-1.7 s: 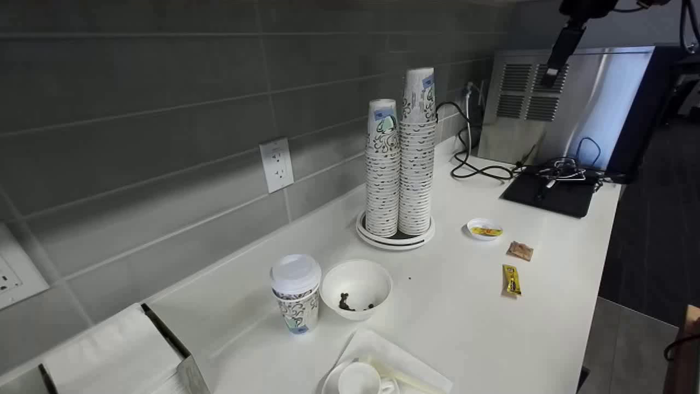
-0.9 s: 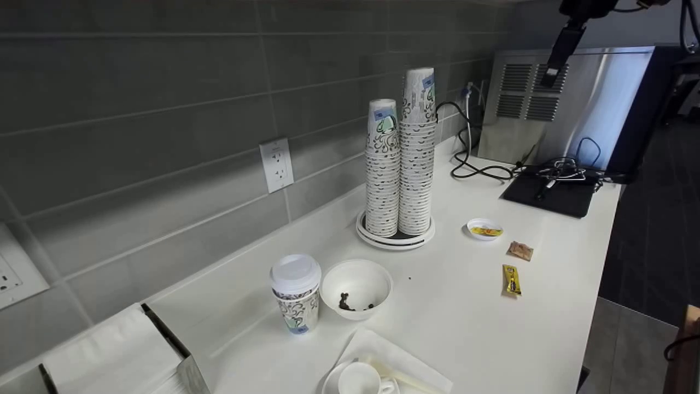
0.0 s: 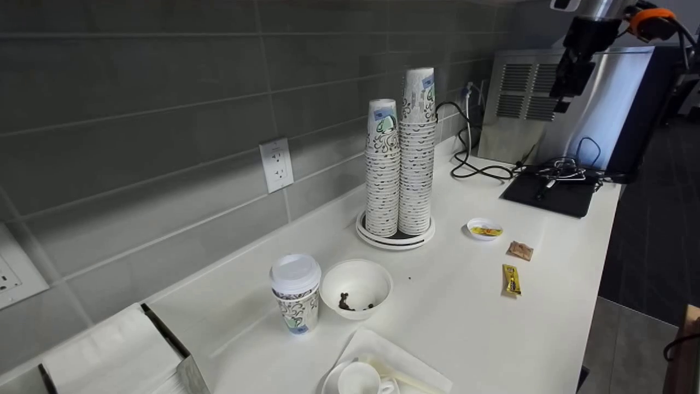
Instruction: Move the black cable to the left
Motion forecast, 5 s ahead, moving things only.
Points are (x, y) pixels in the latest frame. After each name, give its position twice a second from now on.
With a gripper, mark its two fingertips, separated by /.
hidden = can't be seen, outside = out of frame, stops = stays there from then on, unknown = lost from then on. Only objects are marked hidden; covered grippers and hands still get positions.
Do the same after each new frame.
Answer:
gripper: (555, 98)/(560, 112) (549, 130)/(570, 144) (544, 150)/(575, 159) (545, 156)/(576, 163) (541, 156)/(572, 163) (529, 167)/(559, 174) (528, 176)/(557, 182) (532, 185)/(549, 188) (537, 188)/(556, 190) (538, 191)/(553, 193) (542, 194)/(548, 195)

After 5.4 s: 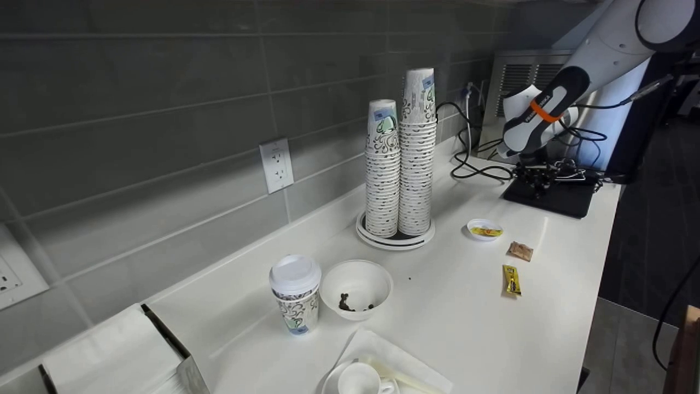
black power cable: (557, 175) (551, 172) (543, 171) (539, 171) (536, 172) (530, 174) (522, 179) (516, 181) (517, 183) (514, 186) (510, 188)
gripper: (541, 192)/(546, 192) (523, 181)/(528, 182) (501, 176)/(505, 177) (495, 174)/(500, 176) (496, 176)/(501, 177) (483, 181)/(488, 182) (469, 181)/(474, 183) (459, 180)/(462, 182) (468, 182)/(468, 185) (461, 186)/(461, 190) (450, 193)/(451, 196)

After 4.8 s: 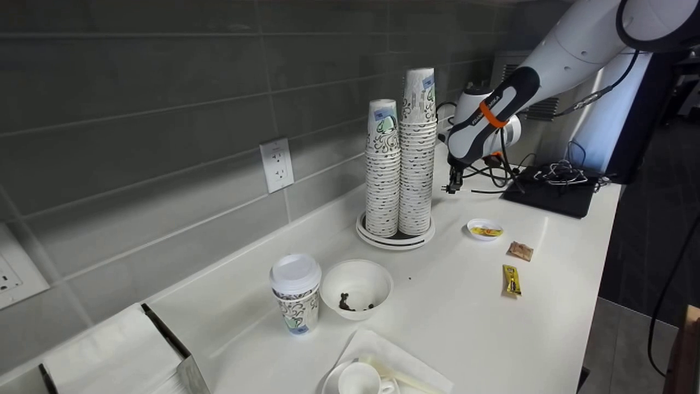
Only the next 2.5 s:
gripper: (452, 190)/(452, 193) (452, 191)/(453, 197) (466, 175)/(474, 188) (494, 163)/(516, 175) (517, 158)/(551, 166) (529, 140)/(567, 147)

